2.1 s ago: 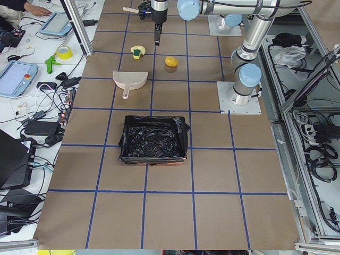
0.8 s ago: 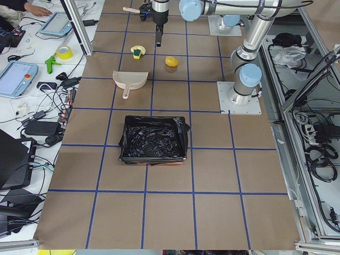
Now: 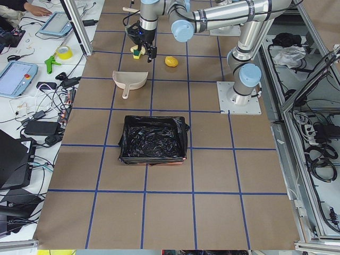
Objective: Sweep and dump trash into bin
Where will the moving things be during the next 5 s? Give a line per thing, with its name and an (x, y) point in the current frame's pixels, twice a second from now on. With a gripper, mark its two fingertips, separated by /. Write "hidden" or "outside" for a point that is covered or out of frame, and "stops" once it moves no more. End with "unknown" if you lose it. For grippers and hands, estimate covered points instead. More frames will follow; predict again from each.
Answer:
beige dustpan: (130, 81) (130, 81) (130, 81) (130, 81) (130, 81) (130, 81) (130, 81) (131, 78) (131, 74) stops
beige hand brush: (142, 12) (142, 12) (142, 12) (142, 12) (142, 12) (141, 11) (140, 11) (138, 15) (136, 21) (134, 26) (133, 31)
robot's left gripper: (149, 61)/(141, 50) (146, 75)/(134, 66) (138, 80)/(125, 74) (133, 87)/(119, 82) (132, 92)/(118, 88) (132, 94)/(119, 91) (127, 94)/(122, 92) (126, 90)/(121, 89) (127, 82)/(122, 80) (129, 81)/(124, 80) (130, 83)/(125, 82)
robot's right gripper: (133, 3)/outside (131, 10)/(131, 4) (131, 13)/(131, 7) (131, 13)/(131, 9) (130, 14)/(131, 11) (130, 14)/(130, 12) (128, 13)/(129, 11) (124, 12)/(125, 11) (122, 18)/(123, 16) (121, 25)/(123, 23) (120, 30)/(121, 28)

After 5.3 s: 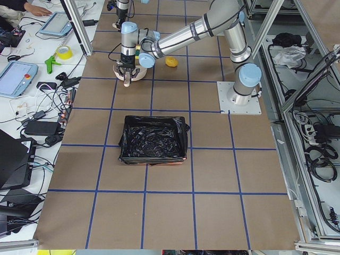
beige dustpan: (130, 73) (130, 73) (130, 73) (130, 73) (130, 73) (131, 72) (132, 70) (133, 68) (137, 70) (145, 74) (156, 75)
beige hand brush: (133, 33) (133, 38) (133, 43) (130, 48) (128, 54) (130, 50) (136, 41) (141, 32) (150, 27) (158, 29) (162, 34)
curved croissant piece: (138, 49) (138, 50) (137, 52) (136, 55) hidden hidden hidden hidden hidden hidden (154, 69)
robot's left gripper: (130, 83)/(125, 82) (130, 83)/(125, 83) (130, 83)/(125, 82) (130, 83)/(125, 82) (130, 83)/(125, 82) (130, 83)/(125, 82) (130, 83)/(125, 82) (131, 79)/(126, 79) (136, 80)/(131, 80) (144, 87)/(139, 86) (156, 88)/(151, 87)
robot's right gripper: (120, 33)/(121, 31) (120, 37)/(122, 35) (120, 42)/(122, 40) (116, 45)/(117, 43) (114, 50)/(115, 49) (114, 52)/(116, 50) (119, 45)/(120, 43) (126, 31)/(127, 29) (138, 26)/(140, 24) (146, 27)/(148, 25) (150, 32)/(151, 30)

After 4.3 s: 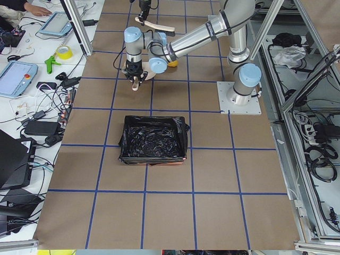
beige dustpan: (140, 73) (152, 75) (161, 76) (164, 75) (167, 75) (169, 74) (169, 74) (168, 74) (168, 74) stops
beige hand brush: (157, 28) (161, 32) (163, 36) (164, 40) (164, 43) (163, 47) (162, 52) (161, 57) (161, 58) (162, 56) (163, 53)
curved croissant piece: hidden hidden (155, 69) (158, 69) (162, 69) stops
yellow-orange potato-like lump: (171, 62) (171, 62) (171, 62) hidden hidden hidden hidden (173, 71) stops
robot's left gripper: (140, 86)/(135, 85) (152, 88)/(146, 87) (161, 88)/(156, 88) (169, 89)/(164, 88) (171, 86)/(166, 85) stops
robot's right gripper: (144, 26)/(145, 24) (148, 29)/(150, 27) (152, 34)/(153, 32) (153, 38)/(155, 35) (152, 41)/(153, 39) (151, 44)/(152, 42) (149, 50)/(150, 48) (146, 54)/(148, 53) (148, 59)/(150, 57) (148, 56)/(150, 54) (149, 54)/(150, 52)

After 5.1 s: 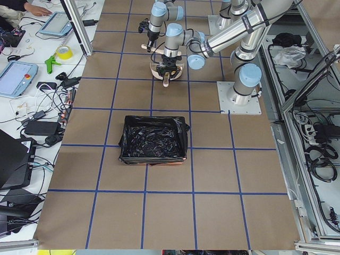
beige dustpan: (167, 72) (163, 68) (159, 64) (155, 60) (148, 74) (150, 94) (153, 115) (155, 134) (149, 139) (142, 144) (137, 144)
beige hand brush: (163, 53) (158, 36) (153, 20) (147, 3) (140, 2) (138, 4) (137, 6) (137, 8) stops
yellow-green sponge: (163, 70) hidden hidden hidden hidden hidden hidden (150, 129) (146, 131) (142, 133) (140, 134)
curved croissant piece: (161, 67) hidden hidden hidden hidden hidden hidden hidden hidden (148, 137) (149, 137)
yellow-orange potato-like lump: (173, 69) (170, 65) (167, 61) (164, 57) (158, 72) (159, 93) (160, 115) (161, 134) (160, 133) (158, 131) (158, 130)
robot's left gripper: (168, 83)/(163, 82) (169, 81)/(164, 81) (166, 77)/(161, 77) (155, 76)/(149, 76) (145, 90)/(139, 89) (144, 111)/(137, 109) (145, 133)/(138, 131) (140, 153)/(133, 150) (131, 160)/(125, 156) (119, 154)/(114, 149) (111, 146)/(107, 141)
robot's right gripper: (149, 53)/(150, 50) (144, 36)/(145, 33) (137, 16)/(137, 14) (133, 5)/(133, 3) (126, 2)/(126, 0) (124, 5)/(124, 3) (123, 7)/(124, 5) (124, 9)/(124, 7) stops

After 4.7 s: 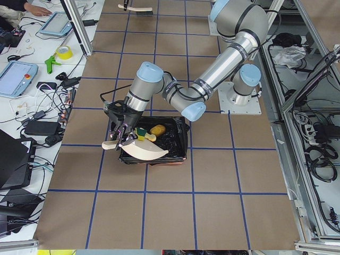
beige dustpan: (140, 147) (136, 143) (132, 138) (131, 136) (134, 128) (139, 109) (142, 95) (140, 85) (138, 75) (134, 75) (130, 78)
yellow-green sponge: (140, 134) (140, 134) (139, 134) (141, 145) (143, 153) stops
robot's left gripper: (117, 150)/(112, 145) (107, 139)/(103, 134) (105, 128)/(102, 123) (107, 125)/(104, 120) (109, 121)/(106, 117) (114, 100)/(111, 96) (122, 89)/(117, 86) (125, 80)/(120, 77) (127, 82)/(121, 80) (127, 85)/(122, 83) (125, 91)/(120, 90)
robot's right gripper: (125, 11)/(125, 9) (125, 11)/(126, 9) (125, 11)/(126, 8) (125, 11)/(126, 6) (125, 9)/(127, 4) (131, 1)/outside outside outside outside outside outside

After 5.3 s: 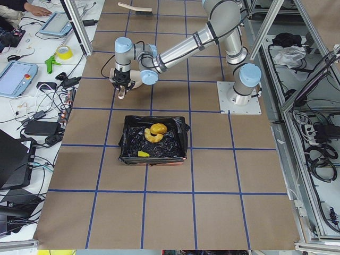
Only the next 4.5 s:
robot's left gripper: (125, 93)/(120, 92) (126, 94)/(121, 93) (127, 94)/(122, 93) (127, 94)/(122, 93) (127, 94)/(122, 93) (128, 94)/(122, 93) (128, 88)/(119, 86) (126, 76)/(117, 70) (125, 64)/(119, 54) (134, 60)/(132, 48)

